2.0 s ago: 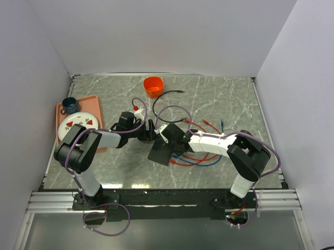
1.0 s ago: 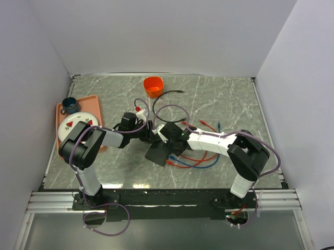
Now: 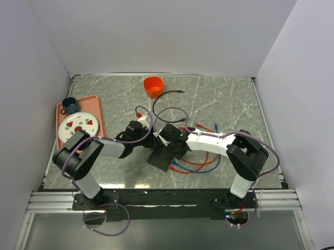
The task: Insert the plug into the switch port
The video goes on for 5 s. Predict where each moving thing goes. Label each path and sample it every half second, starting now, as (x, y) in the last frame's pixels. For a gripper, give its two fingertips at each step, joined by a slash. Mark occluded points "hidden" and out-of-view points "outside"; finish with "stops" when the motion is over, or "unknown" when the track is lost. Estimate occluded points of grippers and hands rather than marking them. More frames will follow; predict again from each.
black network switch: (162, 156) (164, 158) (165, 159) (166, 158) (166, 159) (162, 156) (156, 151) stops
red cable: (192, 153) (193, 155) (194, 157) (194, 158) (195, 158) (193, 150) (189, 140) stops
red cable: (202, 146) (202, 148) (204, 150) (204, 152) (204, 152) (197, 146) (188, 137) stops
blue cable: (204, 155) (205, 156) (205, 159) (206, 160) (206, 160) (203, 154) (199, 145) stops
robot's left gripper: (160, 142)/(164, 142) (162, 145)/(167, 145) (165, 145)/(170, 146) (166, 145)/(171, 145) (167, 145)/(172, 145) (153, 147)/(168, 146) (142, 130)/(158, 128) (144, 114)/(159, 113) (147, 107)/(156, 107) (151, 106)/(151, 106) (157, 110)/(157, 110)
robot's right gripper: (179, 156)/(179, 156) (181, 157)/(181, 157) (182, 160)/(182, 160) (181, 159)/(181, 159) (182, 159)/(182, 159) (175, 153)/(176, 152) (163, 141)/(170, 136) (172, 131)/(183, 126) (181, 129)/(193, 126) (183, 129)/(195, 126) (176, 125)/(190, 122)

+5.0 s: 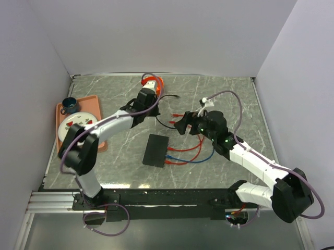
black cable: (166, 112) (166, 112) (166, 113) (167, 119) (170, 124) (172, 124) (172, 124) (173, 125) (176, 131) (178, 142) (178, 148)
robot's left gripper: (158, 109)/(158, 109) (150, 112)/(162, 112) (151, 104)/(158, 104) (156, 105)/(156, 105) (164, 114)/(164, 114) (158, 121)/(167, 122) (155, 108)/(162, 109) (159, 107)/(159, 107) (165, 99)/(165, 99) (167, 126)/(167, 126) (174, 140)/(174, 140)
robot's right gripper: (175, 124)/(189, 122) (171, 118)/(180, 121) (183, 121)/(193, 123) (185, 122)/(195, 124) (178, 120)/(186, 123) (174, 114)/(182, 117) (179, 120)/(189, 121) (182, 121)/(192, 122) (182, 123)/(191, 121) (181, 131)/(186, 124) (179, 141)/(179, 133)

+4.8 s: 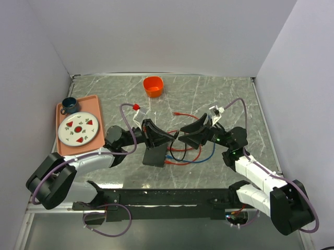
black cable: (178, 148) (179, 148) (179, 148) (180, 149) (184, 150) (185, 150) (186, 153) (191, 163) (200, 171) (202, 173) (199, 166)
robot's left gripper: (174, 138)/(174, 138) (176, 141)/(176, 141) (178, 141)/(178, 141) (164, 131)/(171, 143) (155, 131)/(163, 146) (170, 142)/(170, 161) (177, 143)/(178, 159) (186, 150)/(186, 160) (188, 158)/(187, 164) (188, 160)/(188, 163) (183, 152)/(184, 154)
robot's right gripper: (179, 137)/(180, 129) (178, 144)/(178, 137) (177, 140)/(177, 140) (178, 142)/(178, 141) (179, 149)/(179, 148) (181, 165)/(181, 164) (180, 160)/(180, 159) (182, 166)/(182, 164) (182, 166)/(181, 165) (183, 167)/(182, 166) (181, 159)/(182, 139)

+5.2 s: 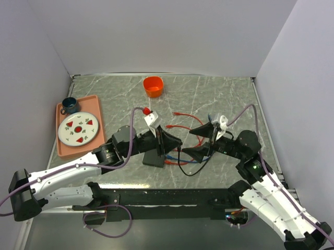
black cable: (196, 159) (192, 145) (189, 145) (189, 144) (190, 144) (192, 144) (193, 151) (195, 152) (196, 151) (195, 150) (194, 146)
robot's left gripper: (181, 140)/(182, 142) (171, 120)/(172, 119) (170, 120)/(172, 120) (170, 120)/(172, 120) (170, 120)/(172, 120) (152, 118)/(169, 113) (160, 131)/(171, 138) (174, 145)/(178, 150) (175, 146)/(175, 146) (174, 143)/(174, 143) (172, 138)/(173, 138)
robot's right gripper: (182, 148)/(189, 132) (176, 140)/(189, 127) (172, 133)/(181, 126) (172, 128)/(177, 125) (172, 128)/(172, 128) (175, 133)/(175, 132) (171, 158)/(171, 157) (174, 154)/(175, 153) (175, 152)/(175, 151) (175, 149)/(181, 136) (174, 149)/(178, 138)

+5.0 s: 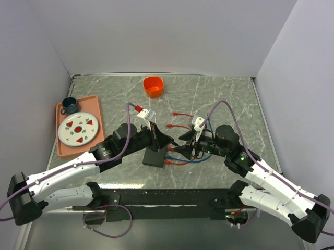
black cable: (194, 146) (193, 148) (194, 147) (196, 145) (198, 142) (199, 140) (200, 141) (201, 143) stops
red cable: (185, 138) (185, 138) (185, 138) (185, 138) (187, 139) (189, 139) (189, 139) (189, 139) (190, 140) (191, 141) (190, 144)
blue cable: (199, 145) (199, 145) (199, 145) (199, 145) (200, 146) (202, 146) (203, 147) (204, 149) (204, 149) (203, 150) (201, 154)
robot's left gripper: (172, 138)/(173, 138) (173, 138)/(173, 138) (157, 131)/(172, 133) (138, 138)/(153, 135) (150, 140)/(161, 139) (154, 137)/(164, 136) (155, 136)/(165, 135) stops
robot's right gripper: (174, 149)/(178, 138) (174, 143)/(174, 143) (176, 143)/(176, 143) (177, 144)/(177, 144) (175, 144)/(175, 144) (177, 142)/(178, 142) (181, 144)/(182, 144) (183, 147)/(183, 147) (180, 146)/(180, 146) (178, 147)/(179, 147) (177, 149)/(177, 149)

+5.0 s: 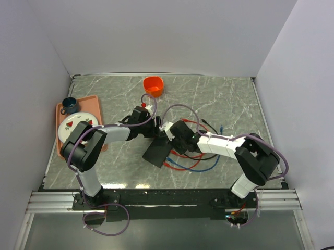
black network switch: (158, 152) (156, 153) (156, 152) (154, 152) (153, 151) (153, 152) (153, 152) (153, 155) stops
black cable: (200, 145) (200, 146) (200, 146) (199, 148) (198, 150) stops
red cable: (190, 146) (189, 147) (189, 147) (189, 149) (187, 151) (186, 151) (186, 152) (187, 152) (188, 152) (188, 151) (188, 149)
red cable: (190, 144) (190, 146) (190, 146) (189, 149) (188, 151) (187, 151) (187, 152) (187, 152) (187, 152) (187, 151) (187, 148)
blue cable: (201, 154) (200, 156) (200, 157) (198, 159) (196, 164) (196, 165) (196, 165) (197, 166) (197, 165) (198, 164) (199, 162)
robot's left gripper: (157, 135)/(166, 135) (155, 137)/(164, 136) (156, 137)/(164, 136) (157, 136)/(166, 136) (157, 136)/(166, 136) (157, 137)/(166, 136) (157, 137)/(164, 137) (156, 139)/(162, 139) (155, 140)/(163, 140) (154, 141)/(161, 140) (151, 142)/(161, 142)
robot's right gripper: (177, 149)/(177, 149) (175, 150)/(175, 150) (175, 150)/(175, 150) (173, 152)/(173, 151) (173, 152)/(173, 152) (173, 153)/(173, 153) (173, 153)/(173, 153) (173, 154)/(173, 153) (173, 154)/(173, 154) (171, 154)/(171, 154) (170, 154)/(170, 154)

